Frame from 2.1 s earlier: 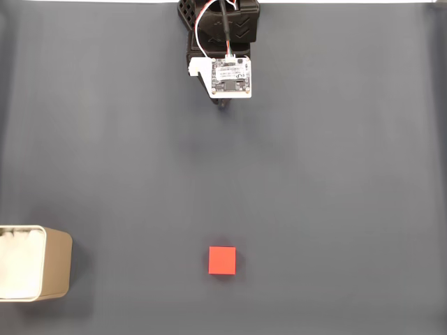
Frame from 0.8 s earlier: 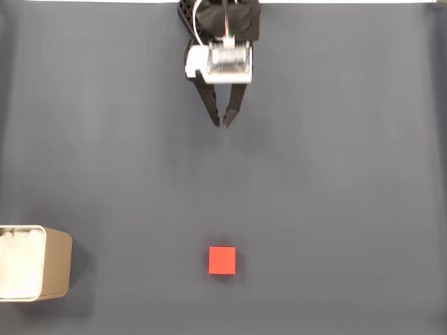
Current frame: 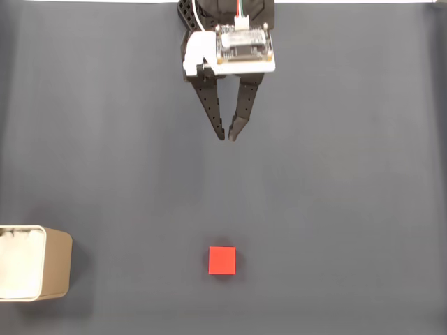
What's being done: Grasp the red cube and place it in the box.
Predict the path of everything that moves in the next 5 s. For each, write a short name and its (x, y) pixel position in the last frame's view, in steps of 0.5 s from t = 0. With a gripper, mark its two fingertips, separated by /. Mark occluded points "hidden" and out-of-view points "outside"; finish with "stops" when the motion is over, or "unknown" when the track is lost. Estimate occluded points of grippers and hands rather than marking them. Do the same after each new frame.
black robot gripper: (223, 140)/(232, 140) (223, 153)/(234, 154) (224, 165)/(244, 167) (222, 174)/(258, 178) (219, 184)/(271, 189) (216, 206)/(279, 207) (209, 223)/(277, 223) (206, 237)/(272, 239) (206, 246)/(275, 246) (206, 254)/(279, 254) (207, 260)/(279, 259)

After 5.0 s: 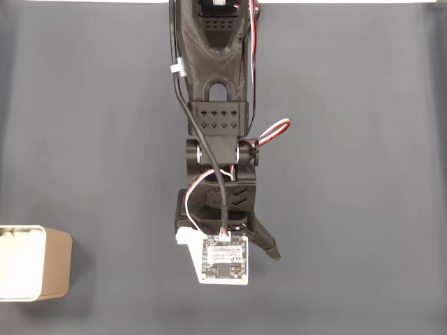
red cube: hidden hidden hidden hidden hidden hidden hidden hidden hidden (110, 275) (68, 276)
black robot gripper: (207, 260)/(279, 259) (207, 261)/(278, 261) (207, 262)/(276, 261) (207, 262)/(260, 263) (207, 263)/(240, 265) (208, 264)/(237, 266) (204, 267)/(234, 269) (180, 271)/(213, 275) (140, 275)/(177, 284) (92, 278)/(130, 293) (50, 277)/(88, 297)

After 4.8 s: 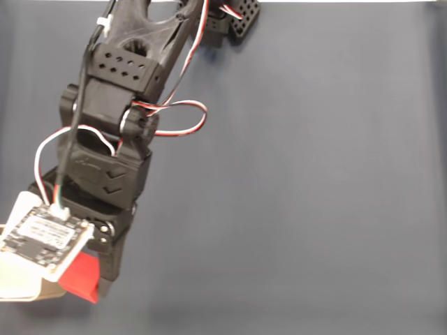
red cube: (80, 276) (50, 275) (24, 272) (8, 268) (2, 264) (0, 261) (10, 262) (20, 263) (24, 263) stops
black robot gripper: (63, 278)/(101, 297) (32, 275)/(69, 297) (8, 271)/(40, 295) (0, 265)/(23, 290) (0, 260)/(14, 285) (0, 254)/(5, 281) (0, 252)/(26, 287) (0, 251)/(47, 293) (0, 249)/(55, 296) (0, 248)/(52, 295) (0, 248)/(26, 276)

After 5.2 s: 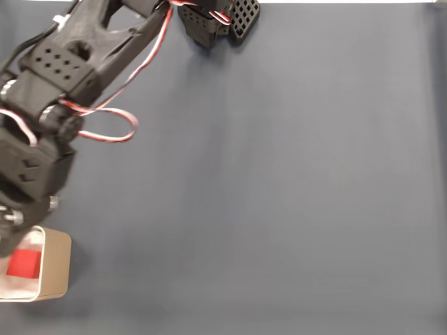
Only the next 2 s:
black robot gripper: (0, 248)/(0, 257) (172, 215)/(180, 219) (212, 177)/(219, 179) (218, 138)/(224, 139) (223, 107)/(228, 107)

